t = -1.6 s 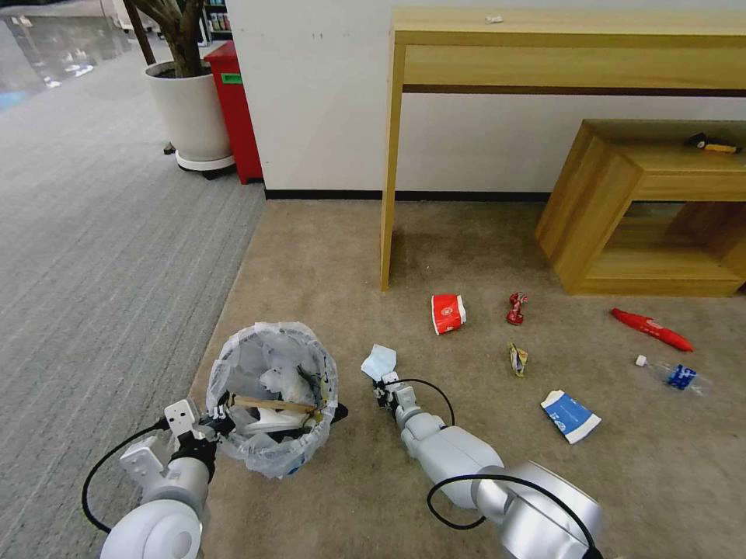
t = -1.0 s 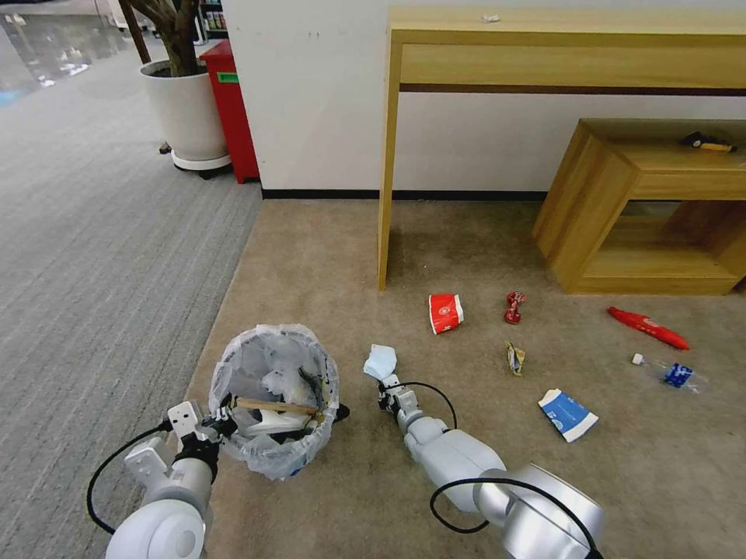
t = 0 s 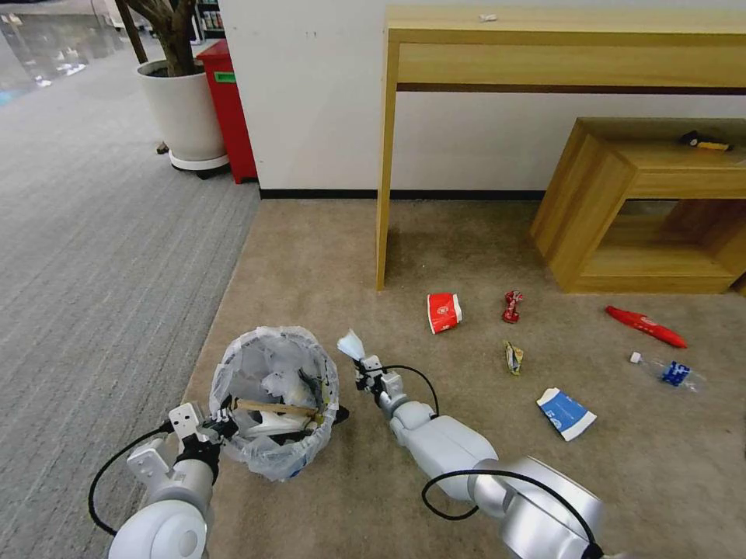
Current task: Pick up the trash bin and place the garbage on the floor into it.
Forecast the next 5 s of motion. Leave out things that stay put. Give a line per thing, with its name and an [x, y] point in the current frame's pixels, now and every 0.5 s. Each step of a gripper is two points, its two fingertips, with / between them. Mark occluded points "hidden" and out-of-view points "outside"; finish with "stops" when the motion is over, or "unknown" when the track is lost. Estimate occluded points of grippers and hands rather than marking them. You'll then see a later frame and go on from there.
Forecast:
trash bin with plastic liner: [275, 403] [270, 403] [266, 403] [261, 403] [261, 401] [260, 398] [261, 398] [262, 400] [262, 401] [255, 399] [249, 399]
light blue face mask: [351, 346] [342, 321] [332, 297] [323, 273] [301, 305] [278, 338] [273, 365] [280, 389] [284, 398] [279, 398] [274, 397]
robot's left gripper: [231, 400]/[231, 400] [222, 402]/[223, 402] [219, 400]/[219, 400] [219, 398]/[220, 398] [222, 394]/[222, 394] [219, 391]/[219, 391] [221, 388]/[221, 388] [221, 391]/[221, 391] [220, 394]/[221, 394] [217, 392]/[218, 391] [202, 391]/[202, 391]
robot's right gripper: [359, 361]/[359, 361] [331, 344]/[330, 344] [332, 312]/[331, 313] [329, 295]/[329, 295] [318, 304]/[318, 304] [275, 364]/[274, 364] [275, 389]/[274, 390] [276, 382]/[266, 389] [308, 329]/[276, 342] [416, 280]/[376, 284] [473, 298]/[434, 296]

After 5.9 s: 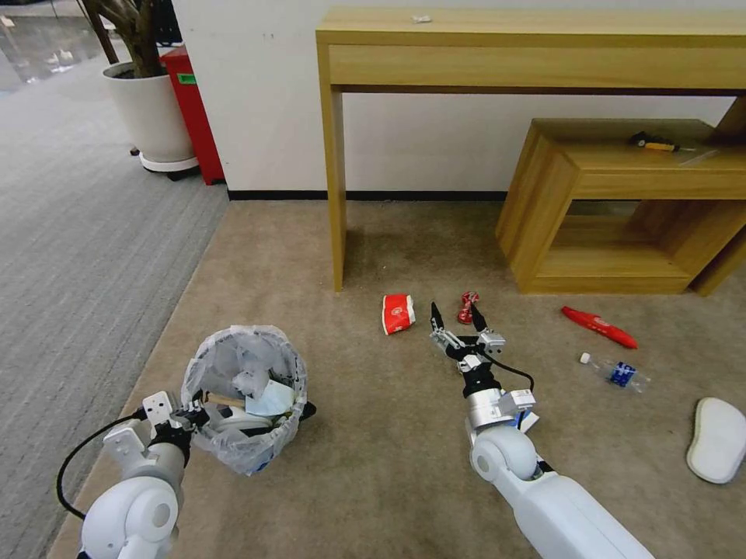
flattened blue paper cup: [512, 415] [476, 415] [447, 415] [451, 416] stops
clear plastic bottle with blue label: [615, 372] [585, 372] [558, 372] stops
robot's left gripper: [202, 394]/[202, 394] [203, 394]/[203, 394] [208, 398]/[208, 397] [207, 399]/[207, 399] [207, 404]/[207, 404] [206, 405]/[206, 405] [206, 407]/[207, 407] [205, 410]/[206, 409] [201, 407]/[201, 407] [206, 406]/[206, 406] [212, 407]/[212, 407]
robot's right gripper: [473, 308]/[434, 306] [470, 312]/[431, 310] [474, 335]/[436, 334] [503, 376]/[465, 376] [501, 405]/[464, 400] [512, 437]/[479, 424] [487, 445]/[464, 430] [483, 443]/[461, 427] [504, 437]/[482, 420] [505, 420]/[485, 400] [496, 432]/[478, 412]

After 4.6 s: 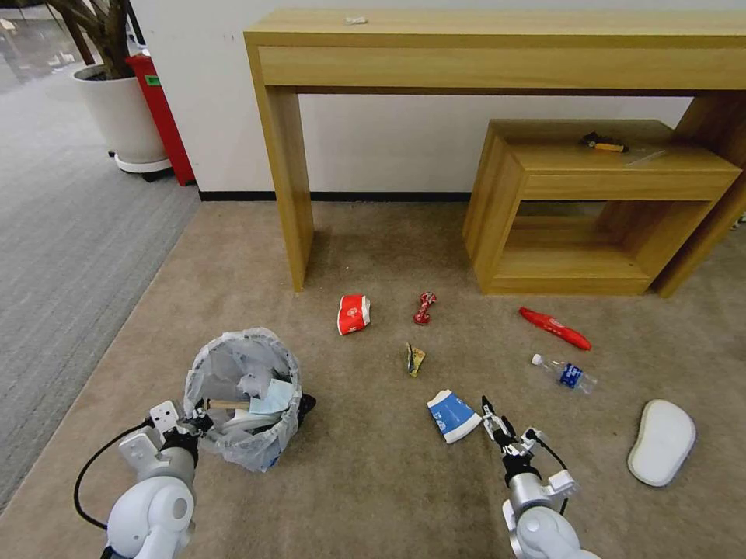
trash bin with plastic liner: [244, 399] [252, 398] [261, 396] [266, 397] [265, 402] [265, 404] [266, 404] [266, 406] [266, 406] [269, 403] [271, 402]
light blue face mask: [272, 397] [279, 395] [287, 393] [290, 393] [289, 397] [288, 399] [289, 400] [290, 402] [290, 401] stops
flattened blue paper cup: [453, 416] [453, 416] [453, 416] [452, 414] [448, 409] [446, 402] [447, 385] [430, 342] [375, 307] [317, 321] [298, 355]
robot's left gripper: [206, 407]/[206, 407] [214, 408]/[214, 408] [226, 402]/[226, 402] [228, 404]/[228, 404] [223, 406]/[224, 406] [224, 406]/[224, 406] [223, 406]/[223, 406] [225, 410]/[226, 410] [224, 409]/[225, 409] [228, 406]/[228, 406] [231, 404]/[232, 403]
robot's right gripper: [504, 419]/[484, 399] [496, 433]/[477, 413] [480, 435]/[462, 415] [464, 428]/[446, 409] [455, 415]/[441, 402] [451, 408]/[449, 406] [463, 390]/[463, 390] [442, 352]/[442, 352] [389, 299]/[389, 299] [328, 320]/[328, 320] [311, 356]/[311, 356]

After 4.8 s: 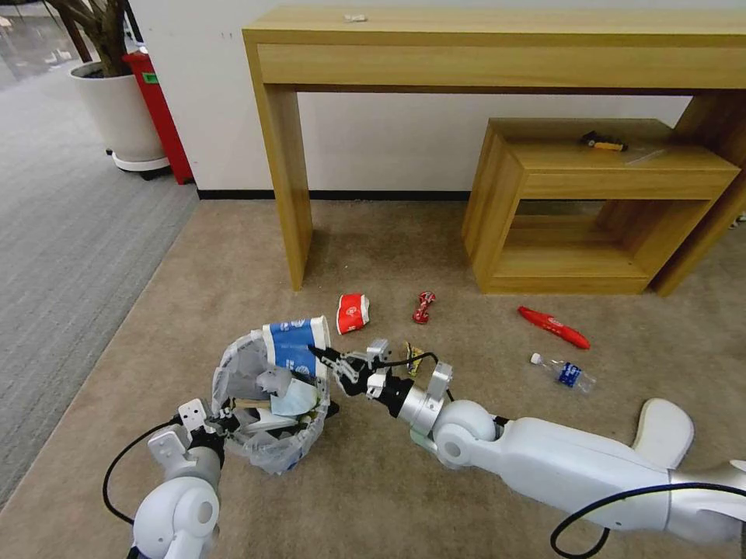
trash bin with plastic liner: [270, 402] [272, 403] [274, 404] [275, 405] [259, 401] [244, 396] [233, 394] [227, 395] [220, 396] stops
light blue face mask: [294, 397] [295, 399] [297, 400] [298, 402] [283, 398] [268, 394] [259, 390] [253, 392] [248, 394] stops
flattened blue paper cup: [297, 348] [300, 365] [302, 381] [304, 397] [289, 393] [275, 388] [266, 387] [260, 388] [255, 389] stops
clear plastic bottle with blue label: [562, 372] [562, 372] [562, 372] [562, 372] [562, 372] [562, 372] [558, 372] [537, 372] [516, 372] [493, 372] [468, 372]
robot's left gripper: [230, 404]/[230, 404] [233, 403]/[233, 403] [234, 405]/[235, 405] [235, 409]/[235, 409] [221, 405]/[221, 405] [200, 394]/[200, 394] [187, 394]/[187, 393] [176, 395]/[176, 395] [172, 399]/[172, 399] [174, 400]/[175, 400] [178, 400]/[179, 400]
robot's right gripper: [313, 346]/[313, 346] [318, 367]/[318, 367] [318, 372]/[312, 377] [338, 324]/[314, 339] [447, 290]/[412, 293] [537, 319]/[499, 315] [541, 339]/[504, 337] [535, 349]/[499, 348] [529, 353]/[493, 355] [529, 359]/[493, 362] [525, 362]/[487, 367]

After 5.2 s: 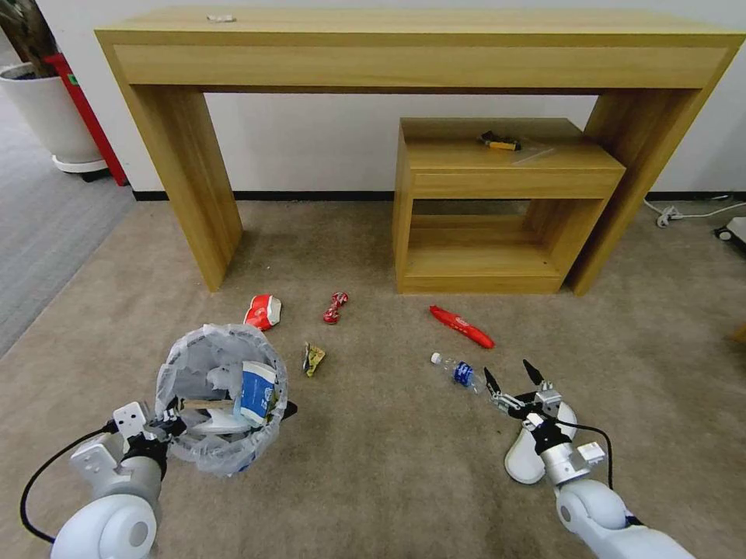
trash bin with plastic liner: [221, 399] [224, 401] [228, 399] [231, 395] [233, 392] [235, 392] [235, 397] [232, 404] [229, 405] [228, 404] [234, 399]
light blue face mask: [249, 398] [252, 398] [256, 397] [260, 392] [261, 390] [264, 390] [264, 394] [259, 402] [256, 405] [255, 406] [261, 401]
flattened blue paper cup: [256, 392] [259, 392] [263, 391] [267, 387] [269, 384] [271, 384] [271, 389] [267, 396] [264, 398] [263, 398] [269, 393]
clear plastic bottle with blue label: [458, 372] [458, 372] [458, 372] [458, 372] [458, 372] [459, 374] [462, 372] [458, 352] [410, 302] [324, 271] [264, 314]
robot's right gripper: [525, 363]/[486, 371] [532, 384]/[495, 397] [514, 376]/[481, 391] [493, 368]/[463, 383] [481, 373]/[454, 386] [475, 378]/[462, 384] [479, 380]/[471, 384] [482, 364]/[475, 368] [441, 310]/[433, 317] [365, 273]/[358, 284] [300, 308]/[294, 321]

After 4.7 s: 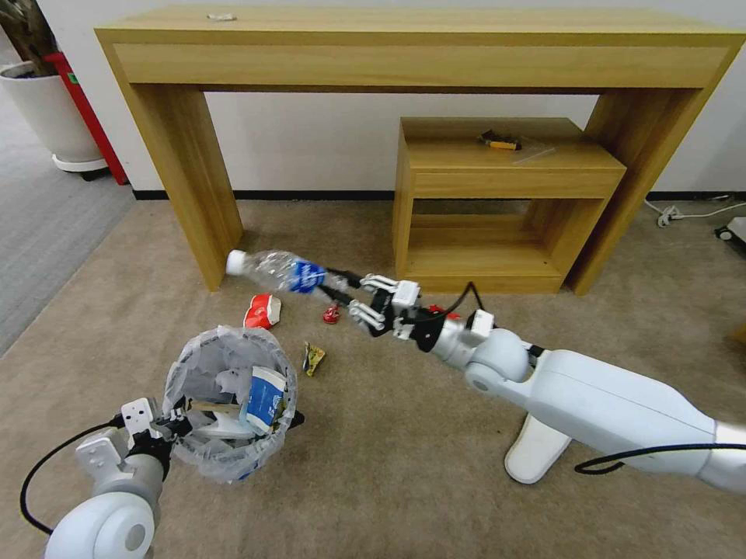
trash bin with plastic liner: [230, 404] [238, 396] [242, 393] [246, 391] [240, 395] [203, 399] [189, 402] [189, 404] [196, 402] [202, 403] [204, 406]
light blue face mask: [256, 406] [263, 397] [267, 394] [271, 392] [265, 396] [231, 401] [218, 404] [217, 405] hidden hidden hidden
flattened blue paper cup: [266, 398] [272, 390] [275, 388] [279, 386] [275, 390] [242, 393] [230, 396] [230, 398] [235, 396] [240, 397] [243, 400]
clear plastic bottle with blue label: [287, 273] [248, 342] [254, 361] [263, 379] [272, 391] [240, 395] [227, 398] [226, 401] [233, 398] [238, 399] [241, 403]
robot's left gripper: [184, 401]/[185, 401] [195, 390]/[195, 390] [208, 386]/[208, 386] [205, 387]/[206, 387] [200, 391]/[200, 391] [152, 397]/[152, 397] [137, 403]/[137, 403] [142, 404]/[143, 404] [152, 402]/[152, 402] [157, 402]/[157, 402] [159, 403]/[159, 403]
robot's right gripper: [328, 276]/[322, 288] [286, 337]/[281, 350] [275, 367]/[271, 379] [298, 367]/[290, 389] [321, 330]/[297, 374] [439, 304]/[404, 328] [497, 349]/[465, 362] [570, 421]/[527, 424] [601, 474]/[556, 473] [577, 475]/[540, 468] [567, 480]/[533, 469]

